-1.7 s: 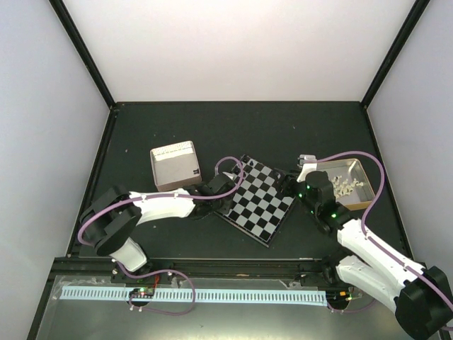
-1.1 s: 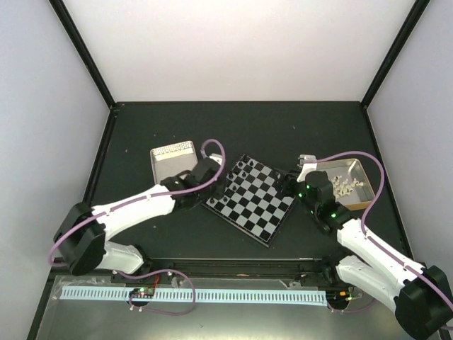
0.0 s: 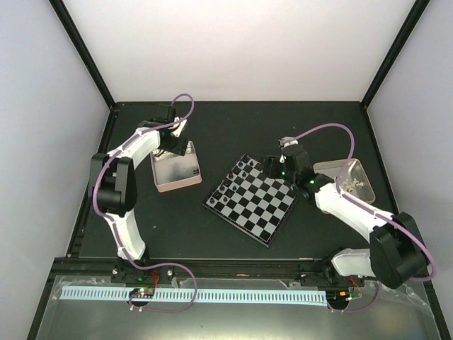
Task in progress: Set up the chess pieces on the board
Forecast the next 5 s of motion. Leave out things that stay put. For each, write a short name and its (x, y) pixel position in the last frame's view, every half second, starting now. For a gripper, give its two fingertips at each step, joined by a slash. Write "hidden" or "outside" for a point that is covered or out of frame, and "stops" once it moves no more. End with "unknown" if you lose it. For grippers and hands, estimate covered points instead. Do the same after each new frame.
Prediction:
black chess piece: (195, 171) (198, 164) (199, 157) (199, 157) (199, 157) hidden hidden hidden hidden hidden hidden
left gripper: (186, 152)/(181, 155) (178, 150)/(173, 154) (172, 151)/(167, 153) (175, 155)/(171, 159) (196, 154)/(193, 160) (201, 156)/(197, 160) (200, 156)/(196, 161) (198, 157)/(195, 162) (202, 156)/(199, 161) (215, 154)/(213, 159) (229, 152)/(227, 156)
right gripper: (265, 174)/(264, 159) (265, 168)/(264, 151) (264, 164)/(264, 145) (263, 164)/(263, 146) (266, 164)/(266, 145) (267, 164)/(266, 145) (264, 162)/(263, 144) (262, 161)/(261, 143) (254, 156)/(254, 143) (248, 154)/(249, 143) (242, 151)/(244, 143)

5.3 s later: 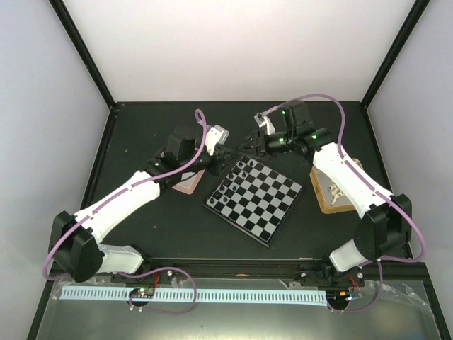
black chess piece: (237, 152) (237, 152) (237, 152) (237, 152) (235, 148) (236, 134) (237, 132) (237, 137) (235, 145) hidden hidden
left gripper: (236, 151)/(234, 154) (236, 151)/(234, 154) (236, 151)/(234, 154) (235, 151)/(234, 154) (233, 147)/(233, 151) (235, 133)/(236, 138) (236, 131)/(237, 135) (236, 136)/(236, 140) (233, 145)/(233, 148) (230, 166)/(228, 168) (227, 186)/(224, 189)
right gripper: (239, 149)/(241, 143) (237, 150)/(240, 144) (235, 150)/(238, 144) (234, 152)/(236, 147) (235, 139)/(235, 135) (237, 131)/(236, 126) (238, 132)/(238, 126) (240, 138)/(239, 130) (245, 145)/(241, 135) (258, 150)/(254, 141) (271, 155)/(267, 148)

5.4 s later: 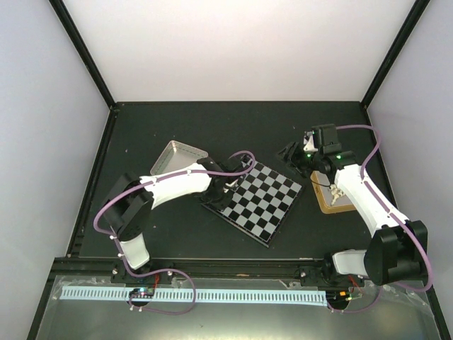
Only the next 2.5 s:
left gripper: (224, 205)/(220, 208) (225, 205)/(220, 208) (226, 205)/(220, 208) (227, 194)/(221, 203) (213, 174)/(209, 189) (171, 173)/(172, 178)
right gripper: (282, 160)/(277, 154) (282, 160)/(277, 154) (283, 161)/(278, 154) (288, 169)/(285, 160) (303, 186)/(304, 170) (328, 197)/(332, 174)

